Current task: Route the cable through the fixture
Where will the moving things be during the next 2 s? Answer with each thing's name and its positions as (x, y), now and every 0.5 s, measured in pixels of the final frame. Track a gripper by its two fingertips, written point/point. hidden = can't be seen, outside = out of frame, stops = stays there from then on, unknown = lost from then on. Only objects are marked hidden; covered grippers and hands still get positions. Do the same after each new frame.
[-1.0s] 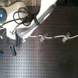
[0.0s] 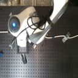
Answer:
robot gripper: (27, 38)/(27, 36) (25, 40)/(25, 38) (24, 38)/(24, 37) (22, 37)/(22, 35) (19, 38)/(19, 36)

